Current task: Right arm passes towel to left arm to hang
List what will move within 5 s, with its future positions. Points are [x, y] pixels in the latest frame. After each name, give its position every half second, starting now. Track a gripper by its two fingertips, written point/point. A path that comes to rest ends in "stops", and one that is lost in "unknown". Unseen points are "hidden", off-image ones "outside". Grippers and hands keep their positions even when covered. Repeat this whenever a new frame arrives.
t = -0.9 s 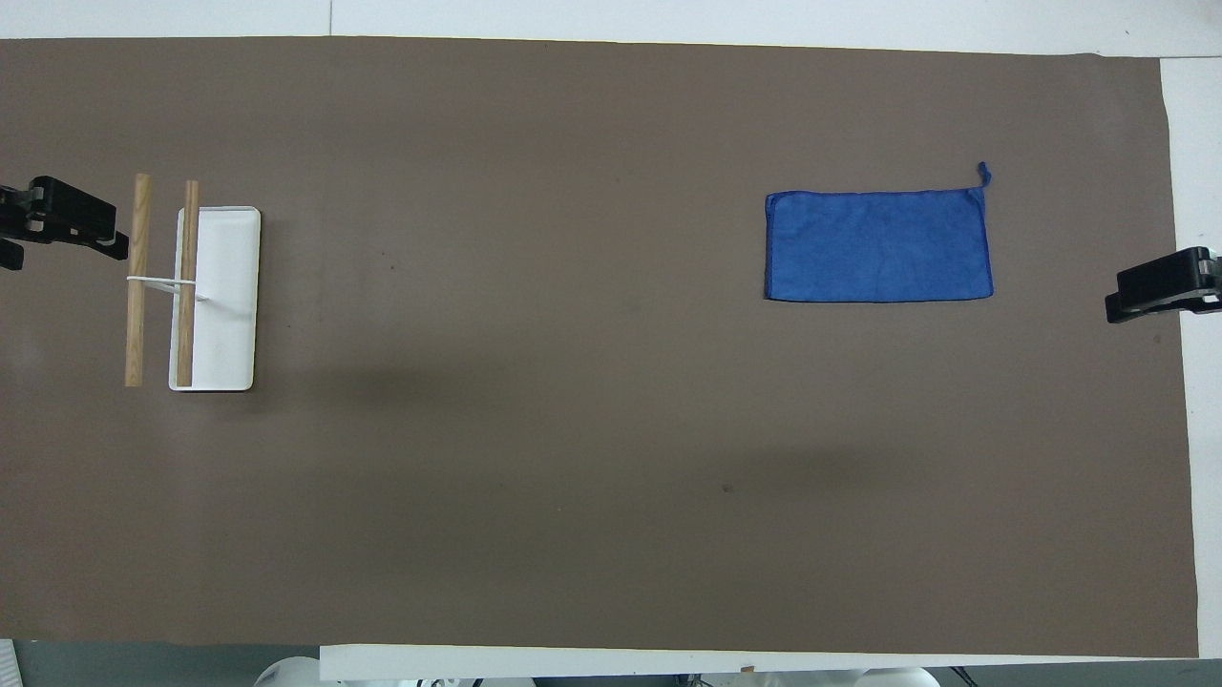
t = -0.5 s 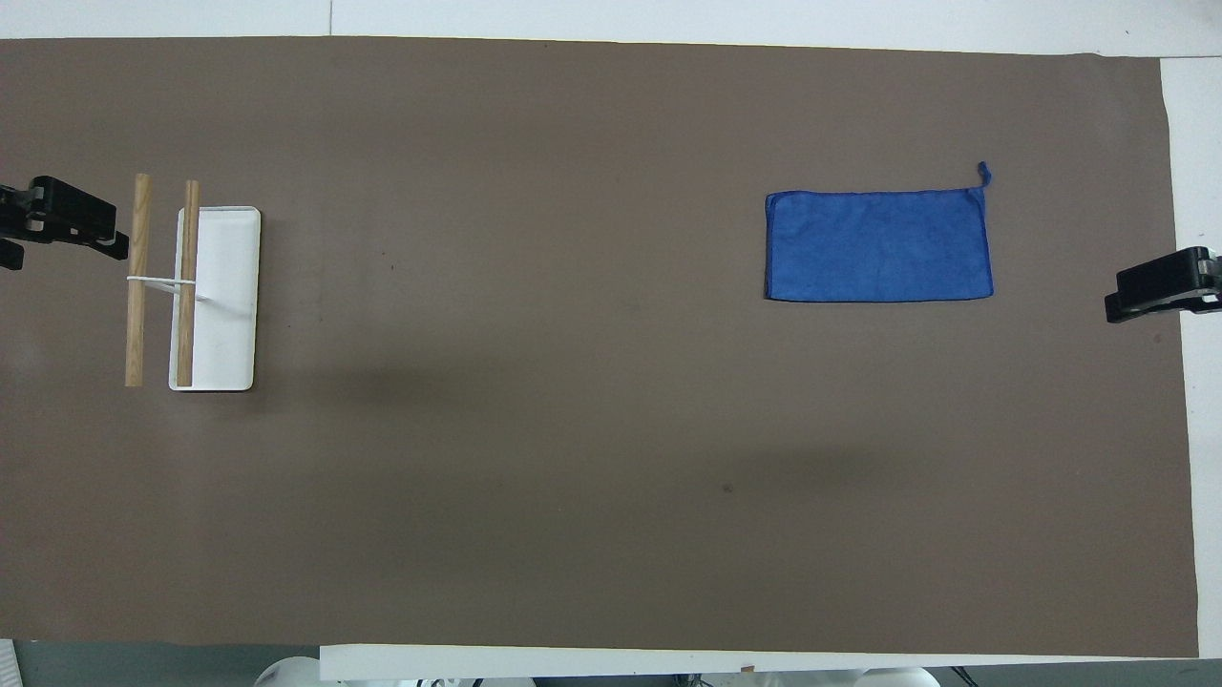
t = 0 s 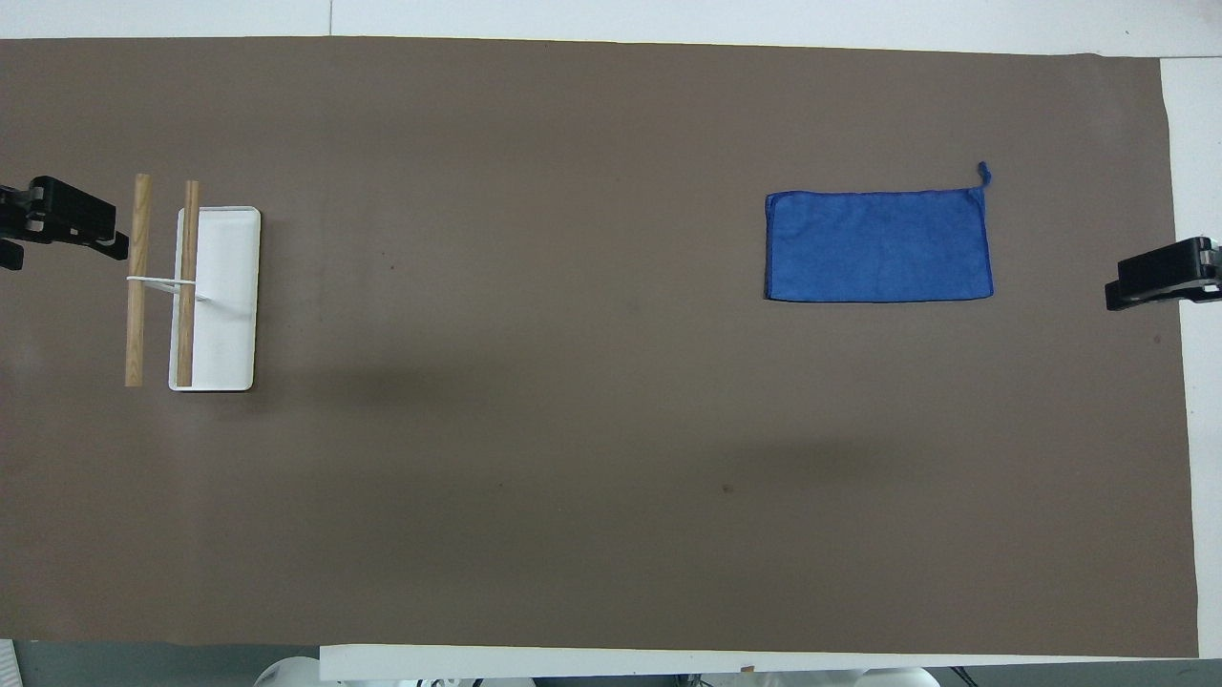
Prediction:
blue towel: [878, 246] [878, 246] [878, 246] [878, 246] [878, 246] [880, 247] [874, 253] [828, 259] [691, 281] [564, 293] [477, 304]
robot's left gripper: [122, 247]/[25, 258] [122, 247]/[25, 258] [122, 247]/[25, 258] [122, 247]/[25, 258] [122, 247]/[25, 258] [122, 247]/[25, 258] [122, 247]/[25, 258] [127, 256]/[30, 267] [83, 271]/outside [301, 285]/[233, 341] [420, 267]/[387, 341]
robot's right gripper: outside/[1114, 298] [1048, 242]/[962, 244] [935, 257]/[867, 261] [924, 264]/[863, 267] [914, 268]/[857, 271] [904, 274]/[863, 275] [886, 276]/[882, 276] [867, 262]/[862, 263] [687, 274]/[682, 271] [532, 290]/[529, 284] [495, 295]/[493, 290]

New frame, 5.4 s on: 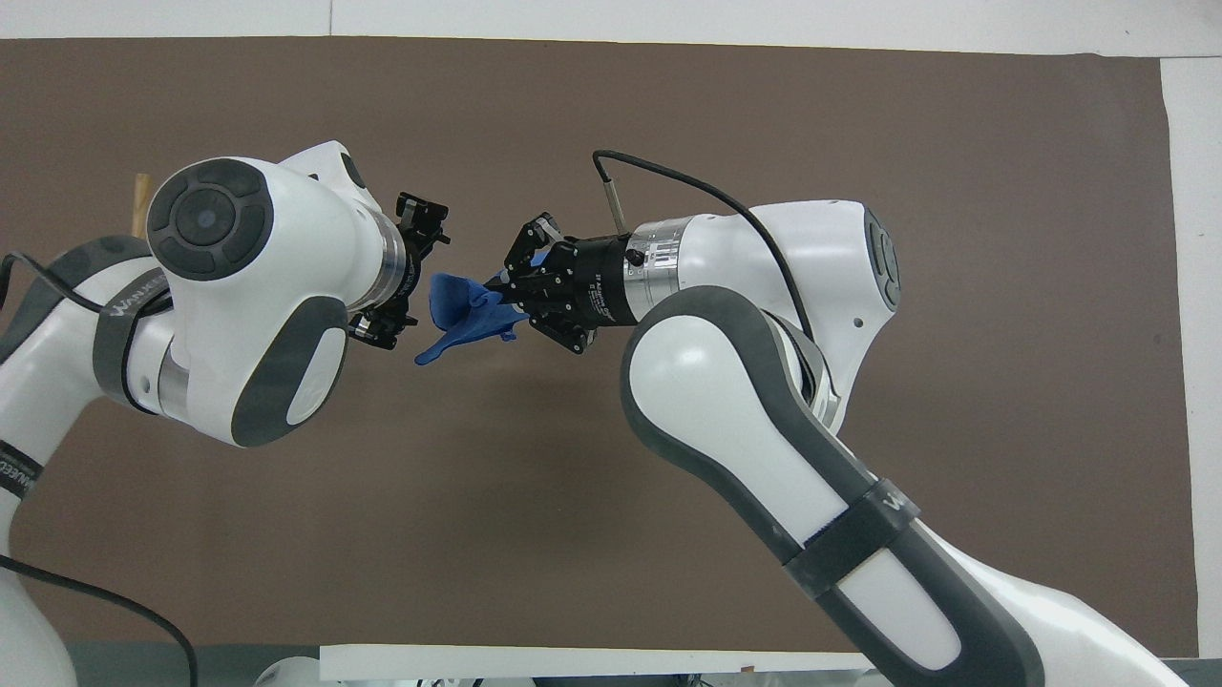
blue towel: [475, 309] [477, 311] [475, 313] [471, 309] [398, 282] [257, 256] [144, 240] [125, 242] [135, 250] [153, 255] [166, 254]
robot's left gripper: [440, 236]/[412, 311] [465, 260]/[440, 304] [449, 304]/[448, 305] [424, 287]/[423, 289] [375, 256]/[374, 258] [198, 203]/[197, 204] [1, 170]/outside outside [4, 242]/[2, 244] [45, 291]/[34, 299] [43, 249]/outside
robot's right gripper: [495, 296]/[493, 290] [496, 296]/[493, 290] [496, 296]/[493, 290] [497, 297]/[493, 288] [555, 288]/[514, 236] [785, 204]/[721, 174] [1032, 198]/[942, 183] outside/[1123, 228] outside/[1137, 267] outside/[1134, 291] outside/[1142, 291]

